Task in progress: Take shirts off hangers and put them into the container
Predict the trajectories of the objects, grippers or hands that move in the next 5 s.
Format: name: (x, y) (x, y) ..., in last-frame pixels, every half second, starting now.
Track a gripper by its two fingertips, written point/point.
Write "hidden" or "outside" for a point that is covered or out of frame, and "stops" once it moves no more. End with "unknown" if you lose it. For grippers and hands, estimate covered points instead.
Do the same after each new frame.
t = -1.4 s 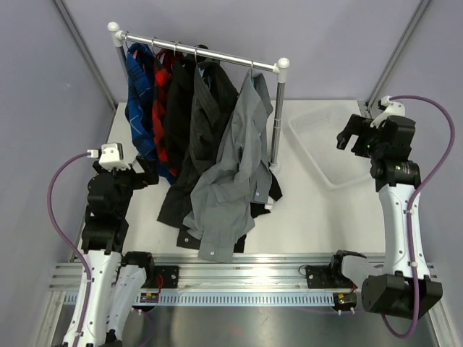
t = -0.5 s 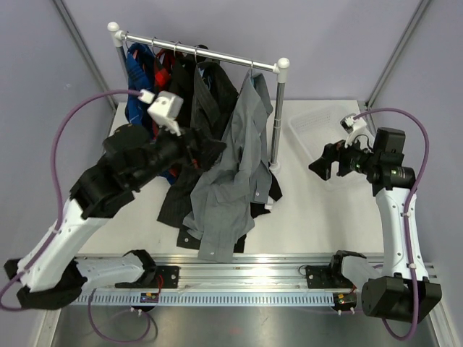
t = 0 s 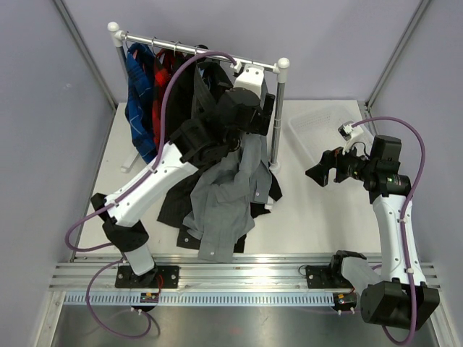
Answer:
gray button-up shirt: (231, 172) (231, 170) (231, 168) (231, 168) (230, 176) (227, 189) (226, 197) (226, 197) (226, 201) (226, 200) (226, 196)
light blue plastic hanger: (249, 101) (245, 99) (242, 97) (237, 99) (233, 123) (230, 158) (229, 175) (228, 178) (232, 182) (231, 179) (228, 173)
robot's left gripper: (234, 107)/(263, 113) (239, 112)/(244, 113) (234, 112)/(238, 113) (229, 109)/(232, 110) (207, 132)/(210, 133) (203, 179)/(206, 181) (213, 190)/(215, 192) (213, 193)/(215, 194) (217, 196)/(219, 198) (220, 194)/(222, 195) (207, 189)/(209, 191)
robot's right gripper: (306, 172)/(324, 162) (307, 172)/(324, 162) (307, 172)/(325, 162) (308, 172)/(326, 162) (304, 182)/(317, 168) (261, 183)/(267, 160) (243, 173)/(256, 155) (251, 163)/(254, 160) (247, 169)/(247, 169) (238, 154)/(238, 154) (252, 136)/(252, 136)

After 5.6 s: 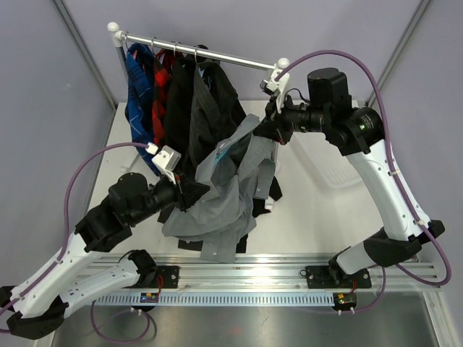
gray button-up shirt: (226, 191) (224, 198) (224, 201) (225, 200) (227, 194) (225, 195) (223, 197) (223, 201) (225, 200) (231, 189) (231, 202)
light blue plastic hanger: (224, 166) (226, 173) (228, 172) (226, 171) (226, 171) (224, 171) (223, 170) (226, 172) (230, 175) (231, 174) (231, 190)
robot's left gripper: (206, 185)/(208, 186) (214, 185)/(216, 187) (222, 183)/(225, 185) (219, 182)/(221, 184) (212, 187)/(214, 189) (211, 185)/(213, 187) (214, 184)/(215, 185) (222, 181)/(224, 182) (227, 186)/(228, 188) (226, 192)/(227, 194) (223, 205)/(223, 208)
robot's right gripper: (255, 130)/(255, 130) (241, 163)/(241, 163) (233, 183)/(233, 183) (241, 174)/(241, 171) (271, 136)/(271, 136) (267, 127)/(267, 127) (252, 170)/(252, 170) (233, 179)/(233, 179) (240, 201)/(237, 177) (275, 201)/(270, 164) (278, 180)/(273, 145)

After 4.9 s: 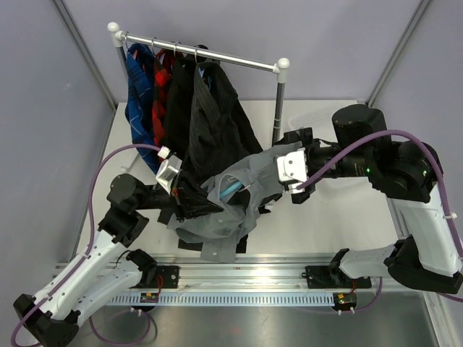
gray button-up shirt: (231, 201) (225, 208) (226, 204) (233, 189) (232, 189) (233, 194) (233, 197) (244, 201) (249, 203) stops
light blue plastic hanger: (231, 189) (232, 194) (232, 185) (230, 172) (229, 173) (232, 181) (234, 185) (240, 195) (242, 198) (240, 195) (239, 195)
robot's left gripper: (224, 205)/(223, 207) (226, 209)/(226, 211) (228, 197)/(228, 199) (223, 190)/(223, 192) (222, 191)/(222, 193) (223, 199)/(223, 201) (225, 206)/(225, 208) (227, 211)/(226, 213) (231, 218)/(230, 219) (230, 212)/(229, 213) (226, 213)/(224, 215)
robot's right gripper: (279, 179)/(274, 144) (270, 194)/(260, 168) (272, 187)/(268, 154) (260, 191)/(264, 159) (253, 163)/(253, 163) (259, 146)/(259, 146) (238, 164)/(238, 164) (233, 195)/(230, 185) (244, 187)/(244, 156) (268, 174)/(274, 140) (280, 186)/(279, 152)

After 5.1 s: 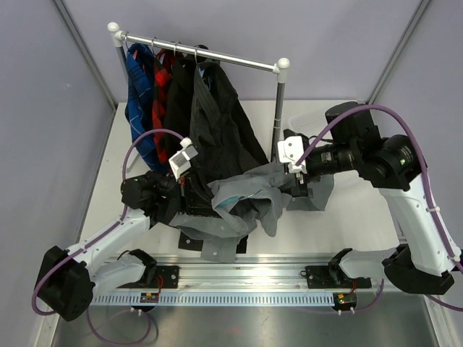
gray button-up shirt: (250, 202) (250, 203) (250, 204) (252, 200) (255, 196) (257, 195) (260, 196) (262, 197) (260, 198) stops
light blue plastic hanger: (239, 196) (239, 193) (240, 190) (246, 181) (253, 168) (254, 164) (261, 168) (267, 174) (262, 179) (256, 183) (255, 187)
robot's left gripper: (225, 212)/(224, 214) (228, 205)/(227, 207) (230, 204)/(230, 205) (212, 168)/(220, 190) (209, 185)/(227, 194) (230, 176)/(253, 177) (240, 176)/(240, 176) (194, 166)/(195, 166) (192, 164)/(193, 164) (194, 169)/(194, 169) (213, 160)/(219, 165)
robot's right gripper: (278, 190)/(274, 156) (262, 181)/(258, 166) (256, 190)/(254, 186) (262, 192)/(262, 188) (267, 166)/(269, 163) (266, 169)/(267, 166) (272, 167)/(273, 165) (279, 180)/(279, 176) (277, 180)/(277, 176) (272, 184)/(271, 180) (269, 193)/(268, 189)

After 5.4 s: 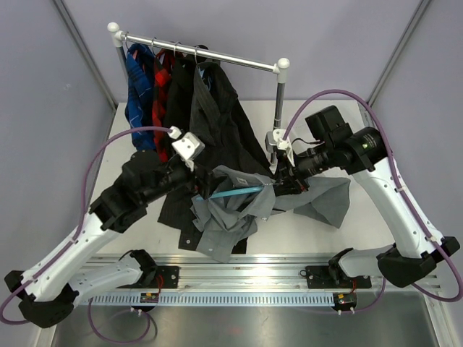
light blue plastic hanger: (255, 189) (253, 185) (253, 187) (253, 189) (249, 199) (252, 199) (254, 198) (239, 195) (214, 190) (207, 163) (229, 125)
robot's left gripper: (206, 153)/(227, 175) (216, 174)/(227, 202) (225, 187)/(229, 197) (228, 198)/(229, 201) (229, 203)/(231, 205) (231, 205)/(233, 207) (235, 205)/(237, 206) (216, 206)/(218, 208) (182, 200)/(184, 202) (174, 173)/(177, 175) (209, 132)/(211, 134)
robot's right gripper: (269, 194)/(268, 191) (261, 186)/(260, 183) (261, 186)/(260, 182) (261, 190)/(261, 187) (276, 183)/(282, 165) (272, 196)/(281, 183) (264, 184)/(270, 181) (283, 166)/(283, 166) (288, 185)/(288, 185) (280, 204)/(288, 188) (290, 199)/(302, 181)

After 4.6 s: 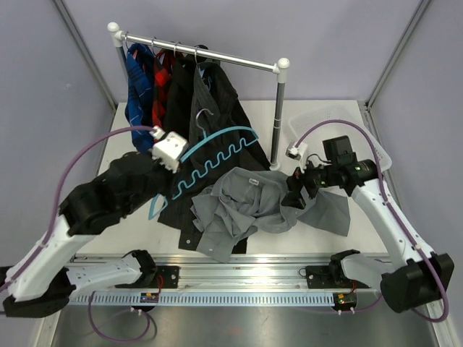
gray button-up shirt: (260, 207) (260, 207) (260, 207) (260, 207) (260, 207) (260, 207) (260, 208) (254, 218) (260, 211) (279, 192) (298, 172)
light blue plastic hanger: (205, 159) (233, 119) (261, 96) (263, 100) (265, 103) (267, 107) (268, 110) (267, 109) (268, 106) (264, 106) (261, 106)
robot's left gripper: (180, 169)/(183, 171) (212, 127)/(215, 129) (238, 111)/(241, 113) (242, 117)/(245, 119) (215, 111)/(244, 127) (169, 169)/(196, 183) (167, 186)/(193, 196) (161, 190)/(185, 199) stops
robot's right gripper: (282, 203)/(291, 185) (290, 199)/(302, 181) (291, 199)/(302, 181) (291, 199)/(302, 181) (293, 214)/(297, 189) (281, 209)/(278, 183) (268, 213)/(263, 189) (255, 232)/(250, 209) (254, 222)/(253, 216) (267, 219)/(266, 217) (301, 156)/(302, 154)

